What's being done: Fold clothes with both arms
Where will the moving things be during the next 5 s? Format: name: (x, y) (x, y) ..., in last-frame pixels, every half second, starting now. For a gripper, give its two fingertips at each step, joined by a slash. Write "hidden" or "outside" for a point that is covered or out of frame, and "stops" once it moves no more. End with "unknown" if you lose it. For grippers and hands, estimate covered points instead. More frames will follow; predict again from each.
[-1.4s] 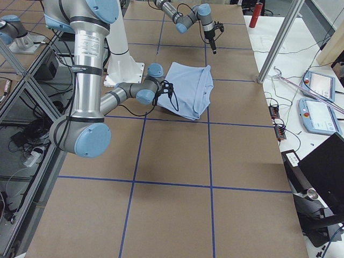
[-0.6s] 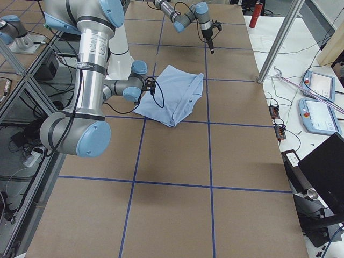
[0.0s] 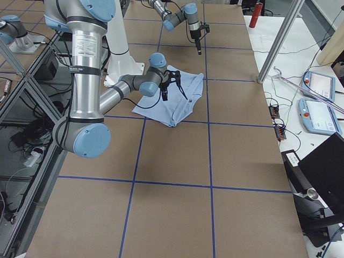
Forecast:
light blue shirt: (173, 96) (173, 96) (173, 96) (173, 96) (173, 96) (173, 96) (178, 91) (186, 85) (194, 80) (201, 76) (203, 78)
robot's left gripper: (199, 50)/(200, 55) (180, 56)/(183, 61) (168, 62)/(172, 66) (166, 64)/(171, 68) (168, 66)/(172, 69) (169, 67)/(170, 68) (177, 64)/(177, 64) (198, 59)/(198, 59) (217, 57)/(218, 57) (229, 60)/(229, 60) (233, 61)/(234, 61)
robot's right gripper: (165, 88)/(166, 100) (178, 94)/(178, 106) (183, 93)/(182, 105) (184, 92)/(183, 104) (185, 91)/(184, 103) stops

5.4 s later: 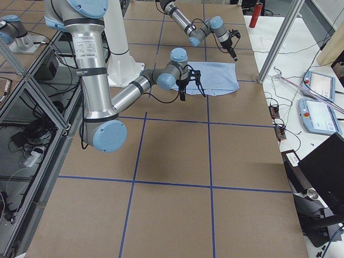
light blue shirt: (204, 78) (204, 78) (204, 78) (204, 78) (204, 78) (204, 78) (204, 78) (204, 78) (201, 81) (198, 85) (196, 86)
robot's left gripper: (233, 58)/(236, 61) (228, 52)/(231, 57) (218, 45)/(221, 49) (214, 45)/(216, 50) (213, 46)/(215, 51) (211, 48)/(213, 53) (211, 49)/(213, 53) (211, 49)/(213, 53) (210, 50)/(212, 54) stops
robot's right gripper: (185, 89)/(184, 101) (184, 81)/(184, 91) (181, 73)/(182, 81) (174, 73)/(178, 81) (174, 76)/(177, 82) (174, 81)/(177, 85) (174, 82)/(176, 85) (176, 84)/(176, 84) (176, 86)/(176, 87) (171, 99)/(171, 99) (171, 96)/(173, 101)

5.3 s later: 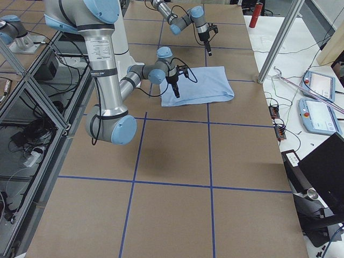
robot's right gripper: (178, 88)/(180, 96) (196, 81)/(199, 89) (201, 87)/(205, 95) (200, 91)/(205, 99) (200, 93)/(204, 101) (200, 95)/(204, 103) (199, 96)/(203, 103) (202, 98)/(206, 106) (206, 101)/(211, 109) (214, 91)/(219, 99) (216, 91)/(220, 99)

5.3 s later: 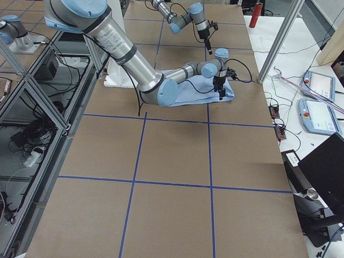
robot's left gripper: (210, 50)/(211, 54) (210, 50)/(211, 54) (210, 51)/(211, 54) (210, 51)/(211, 54) (196, 55)/(199, 58) (166, 66)/(172, 69) (157, 70)/(162, 74) stops
robot's right gripper: (216, 92)/(220, 100) (217, 96)/(221, 103) (222, 101)/(227, 108) (224, 94)/(229, 102) (213, 87)/(218, 97) (196, 83)/(197, 95) (192, 82)/(192, 94) stops

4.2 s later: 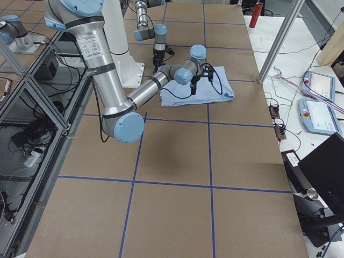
robot's left gripper: (156, 72)/(161, 75) (157, 73)/(161, 75) (158, 74)/(160, 75) (159, 74)/(160, 74) (162, 71)/(162, 71) (161, 68)/(161, 68) stops
robot's right gripper: (192, 82)/(192, 94) (192, 83)/(192, 95) (192, 83)/(192, 95) (191, 84)/(192, 96) (189, 83)/(188, 95) (177, 77)/(173, 88) (168, 78)/(162, 88) (166, 88)/(160, 97) (164, 91)/(158, 99) (163, 93)/(159, 98) (162, 94)/(162, 94)

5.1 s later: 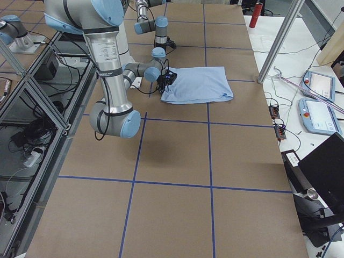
light blue shirt: (195, 85) (190, 83) (184, 82) (179, 80) (183, 80) (186, 81) (189, 81) stops
robot's left gripper: (160, 68)/(161, 68) (160, 67)/(160, 67) (152, 59)/(152, 59) (148, 54)/(148, 54) (164, 54)/(164, 54) (183, 56)/(183, 57) (205, 60)/(206, 61) (210, 56)/(215, 59) (205, 49)/(209, 52) (203, 46)/(207, 50) (203, 47)/(207, 50)
robot's right gripper: (163, 93)/(163, 93) (164, 89)/(164, 89) (155, 79)/(155, 79) (149, 74)/(149, 74) (168, 75)/(168, 75) (187, 76)/(187, 77) (205, 85)/(204, 86) (218, 84)/(212, 92) (206, 78)/(201, 86) (194, 83)/(192, 90) (199, 90)/(199, 97)

